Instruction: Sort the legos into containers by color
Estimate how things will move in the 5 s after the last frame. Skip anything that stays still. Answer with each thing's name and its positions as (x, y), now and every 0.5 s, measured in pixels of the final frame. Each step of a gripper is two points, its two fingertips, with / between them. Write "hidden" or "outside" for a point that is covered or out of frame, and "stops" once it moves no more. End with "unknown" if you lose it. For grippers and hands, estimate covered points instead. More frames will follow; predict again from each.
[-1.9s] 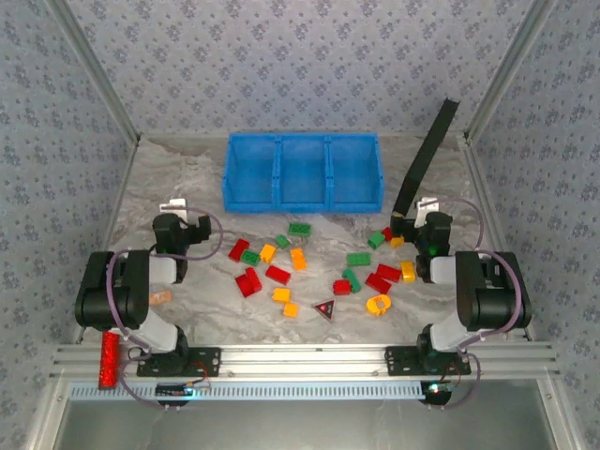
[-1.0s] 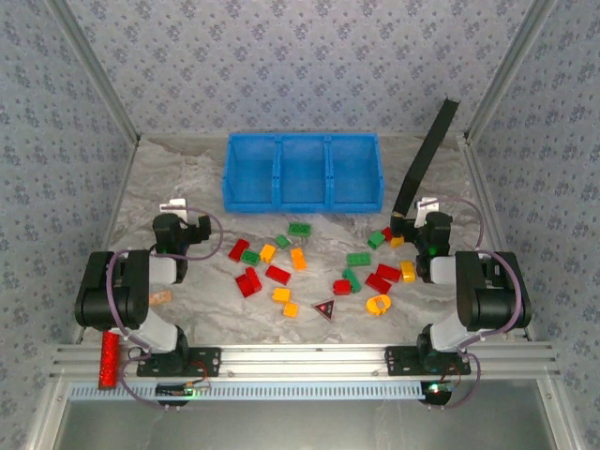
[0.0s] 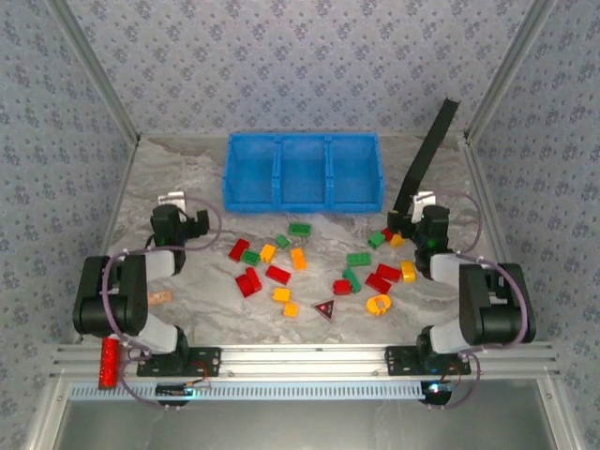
yellow curved lego brick: (408, 271) (408, 271) (408, 271) (408, 271) (408, 273) (407, 244) hidden hidden (350, 190) stops
robot's left gripper: (167, 216)/(199, 212) (157, 155)/(195, 153) (169, 164)/(206, 165) (172, 168)/(207, 169) (172, 171)/(208, 174) (174, 172)/(210, 176) (161, 167)/(198, 168) (167, 170)/(203, 172) (170, 171)/(206, 173) stops
robot's right gripper: (395, 212)/(428, 212) (409, 209)/(439, 223) (403, 251)/(426, 264) (401, 262)/(422, 274) (401, 270)/(417, 278) (406, 265)/(415, 269) (378, 169)/(388, 170) (351, 176)/(359, 175) (345, 193)/(353, 192) (343, 192)/(357, 191) (358, 187)/(375, 186)

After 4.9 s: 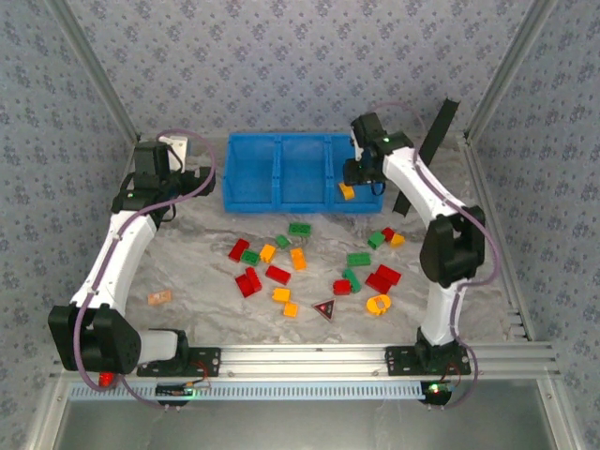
small green lego brick: (376, 240) (376, 240) (376, 240) (374, 237) (369, 230) hidden hidden hidden hidden (304, 191) (303, 190)
long red lego brick: (239, 249) (239, 249) (239, 249) (239, 249) (239, 249) (239, 249) (239, 249) (239, 249) (238, 250) (237, 234) (241, 195)
robot's left gripper: (172, 171)/(207, 173) (174, 171)/(209, 173) (176, 172)/(211, 174) (178, 173)/(213, 176) (179, 208)/(214, 206) (194, 245)/(226, 239) (214, 253)/(243, 251) (222, 248)/(248, 247) (228, 249)/(247, 249) (232, 247)/(242, 247) (240, 185)/(250, 185)
robot's right gripper: (352, 180)/(368, 178) (369, 229)/(390, 231) (366, 237)/(387, 243) (369, 241)/(380, 245) (359, 219)/(368, 220) (315, 169)/(324, 167) (307, 180)/(316, 177) (304, 189)/(311, 187) (300, 192)/(311, 188) (296, 192)/(311, 187) (310, 202)/(326, 197)

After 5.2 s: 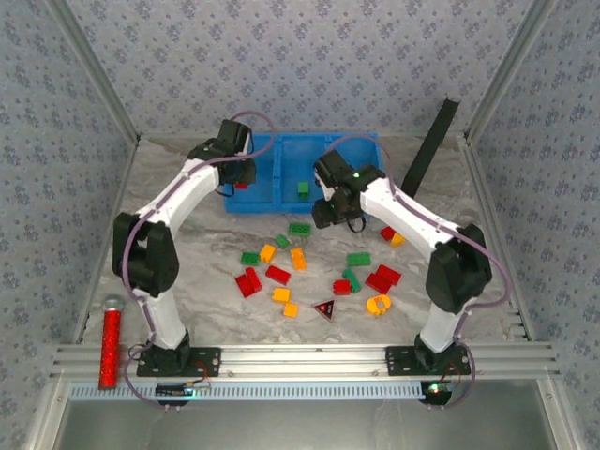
long red lego brick: (242, 179) (249, 178) (252, 187) (254, 192) stops
small red lego brick: (341, 287) (341, 287) (341, 287) (341, 287) (330, 286) (301, 318) (294, 326) stops
robot's left gripper: (238, 174)/(247, 174) (246, 175)/(255, 175) (249, 184)/(258, 184) (251, 190)/(260, 190) (248, 194)/(264, 195) (246, 192)/(263, 193) (237, 205)/(257, 207) (242, 263)/(264, 264) (258, 298)/(282, 299) (272, 318)/(297, 319) (279, 322)/(303, 323)
robot's right gripper: (322, 221)/(340, 215) (340, 262)/(359, 259) (340, 278)/(357, 276) (345, 279)/(356, 277) (339, 271)/(351, 270) (342, 274)/(353, 273) (335, 254)/(343, 253) (309, 187)/(316, 185) (306, 182)/(312, 180) (302, 182)/(309, 179) (298, 183)/(310, 177)

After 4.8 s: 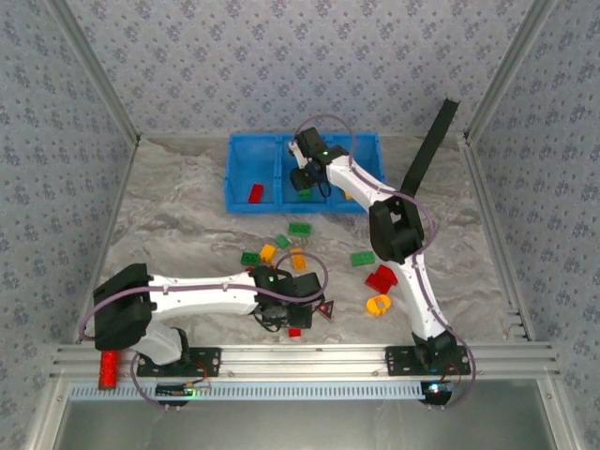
small red lego brick: (294, 326) (294, 326) (294, 327) (292, 327) hidden hidden (248, 172) (253, 176) stops
round yellow lego piece: (378, 305) (378, 305) (378, 305) (378, 305) (378, 305) (378, 305) (378, 305) (378, 305) (372, 281) (366, 257) (361, 233)
robot's left gripper: (278, 319)/(303, 320) (282, 327)/(304, 327) (284, 328)/(303, 328) (286, 326)/(297, 326) (279, 234)/(289, 233) (246, 178)/(256, 176) (244, 176)/(252, 174) (246, 181)/(260, 179) (244, 179)/(261, 178) (232, 151)/(253, 150) (217, 189)/(240, 189)
robot's right gripper: (299, 182)/(310, 177) (297, 178)/(309, 173) (304, 177)/(317, 171) (342, 183)/(359, 179) (384, 245)/(408, 251) (376, 283)/(398, 303) (375, 293)/(394, 316) (370, 293)/(387, 313) (371, 296)/(384, 309) (367, 292)/(380, 299) (357, 219)/(371, 221)

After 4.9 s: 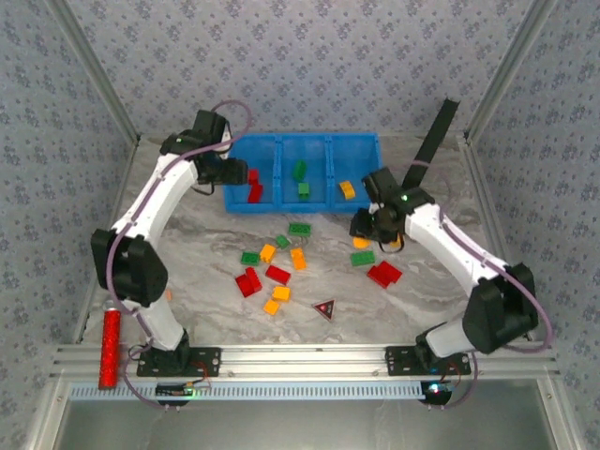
round yellow lego piece: (362, 238) (358, 211) (353, 184) (352, 174) (354, 177) stops
robot's left gripper: (218, 178)/(241, 178) (221, 248)/(244, 246) (217, 283)/(241, 276) (227, 293)/(249, 286) (232, 290)/(254, 283) (235, 291)/(247, 288) (243, 254)/(253, 253) (246, 190)/(255, 189) (253, 179)/(261, 178) stops
robot's right gripper: (357, 233)/(371, 236) (353, 176)/(366, 176) (348, 169)/(360, 168) (347, 172)/(360, 171) (345, 174)/(364, 172) (346, 165)/(367, 163) (339, 196)/(360, 190) (299, 267)/(311, 251) (285, 294)/(293, 273) (281, 306)/(286, 287) (281, 299)/(283, 290)

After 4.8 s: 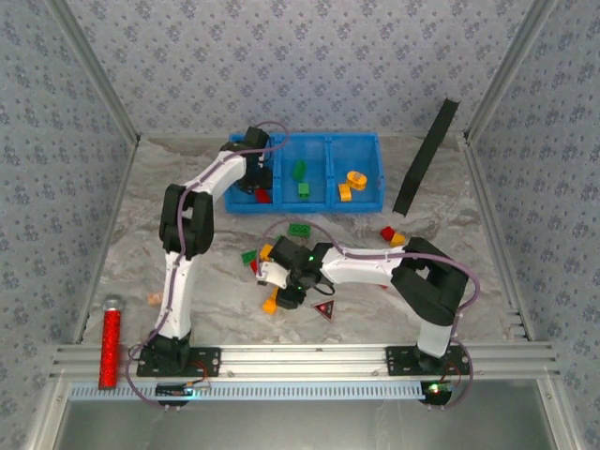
small yellow lego brick: (281, 293) hidden hidden hidden hidden hidden hidden (347, 161) stops
narrow red lego brick: (259, 272) (259, 272) (259, 272) (259, 272) (259, 272) (259, 272) (259, 272) (259, 272) (256, 274) (247, 238) hidden
robot's left gripper: (253, 187)/(266, 186) (246, 166)/(264, 165) (233, 193)/(254, 191) (236, 243)/(257, 242) (239, 268)/(260, 263) (240, 269)/(261, 264) (246, 275)/(266, 269) (250, 275)/(266, 271) (254, 276)/(261, 274) (244, 241)/(251, 240) (250, 184)/(256, 183)
robot's right gripper: (282, 301)/(285, 290) (285, 298)/(288, 290) (328, 225)/(335, 219) (352, 173)/(361, 170) (351, 162)/(359, 162) (349, 165)/(357, 164) (345, 167)/(360, 166) (348, 154)/(364, 152) (357, 165)/(375, 162) (349, 210)/(367, 207) (322, 251)/(343, 243)

